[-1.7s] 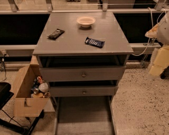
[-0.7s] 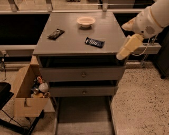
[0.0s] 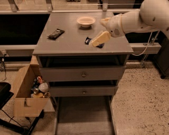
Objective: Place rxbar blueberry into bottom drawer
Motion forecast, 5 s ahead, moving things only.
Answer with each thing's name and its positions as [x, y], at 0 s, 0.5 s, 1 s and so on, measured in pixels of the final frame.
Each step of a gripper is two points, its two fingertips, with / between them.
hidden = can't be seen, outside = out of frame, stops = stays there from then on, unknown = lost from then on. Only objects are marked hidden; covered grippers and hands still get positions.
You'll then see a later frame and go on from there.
blue rxbar blueberry: [95, 43] [95, 43] [95, 43] [95, 43] [95, 43] [95, 43] [95, 43] [95, 43] [95, 42] [96, 39] [99, 31]
robot gripper with yellow fingers: [91, 45]/[100, 21] [85, 41]/[97, 20] [85, 42]/[98, 22] [87, 45]/[100, 27] [89, 48]/[103, 32] [89, 49]/[103, 33] [90, 47]/[100, 35] [91, 45]/[95, 39] [91, 44]/[94, 40] [92, 41]/[95, 37] [95, 33]/[97, 29]

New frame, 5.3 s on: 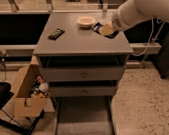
blue rxbar blueberry: [106, 31] [139, 54] [152, 83] [149, 86] [145, 89] [129, 99] [114, 109] [109, 112] [104, 110] [96, 108] [88, 105]
robot gripper with yellow fingers: [101, 33]/[103, 28] [133, 55]/[135, 51] [147, 83]/[150, 80] [144, 87]/[146, 83] [141, 90]/[143, 86] [125, 100]/[127, 97] [112, 110]/[114, 107] [107, 113]/[109, 109] [102, 112]/[105, 108] [93, 109]/[96, 105] [86, 107]/[89, 103]

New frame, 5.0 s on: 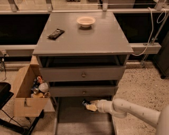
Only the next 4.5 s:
blue rxbar blueberry: [88, 105] [85, 111] [82, 117] [80, 121] [81, 123] stops
robot gripper with yellow fingers: [86, 107]/[89, 103] [83, 112]/[86, 109] [80, 118]/[83, 114] [78, 122]/[81, 118] [76, 124]/[84, 116] [77, 127]/[87, 116] [82, 131]/[91, 117] [94, 134]/[98, 122] [108, 134]/[112, 126] [114, 134]/[117, 126]

